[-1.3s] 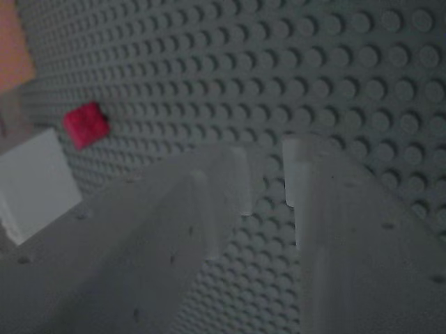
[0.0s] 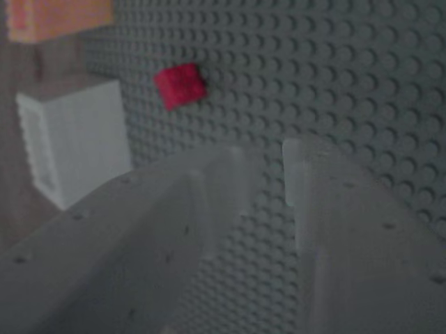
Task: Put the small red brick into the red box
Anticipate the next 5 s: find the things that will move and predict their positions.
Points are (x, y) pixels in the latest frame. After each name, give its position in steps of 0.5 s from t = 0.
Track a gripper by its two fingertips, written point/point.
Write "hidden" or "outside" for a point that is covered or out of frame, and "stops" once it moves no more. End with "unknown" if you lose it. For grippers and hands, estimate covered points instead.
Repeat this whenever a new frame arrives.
small red brick: (180, 86) (188, 100) (196, 114) (205, 128) (221, 141) (236, 155) (242, 160) (242, 160) (242, 161) hidden hidden
gripper: (260, 167)/(289, 161) (204, 167)/(289, 161) (149, 167)/(289, 161) (112, 167)/(289, 161) (149, 166)/(289, 161) (186, 166)/(289, 161) (201, 166)/(289, 161) (201, 166)/(289, 161) (201, 166)/(289, 161) (196, 165)/(289, 161) (188, 163)/(289, 161)

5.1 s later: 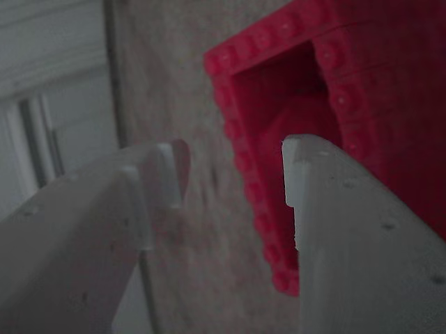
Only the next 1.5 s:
gripper: (187, 163)/(289, 161) (218, 165)/(289, 161) (248, 166)/(289, 161) (261, 167)/(289, 161)

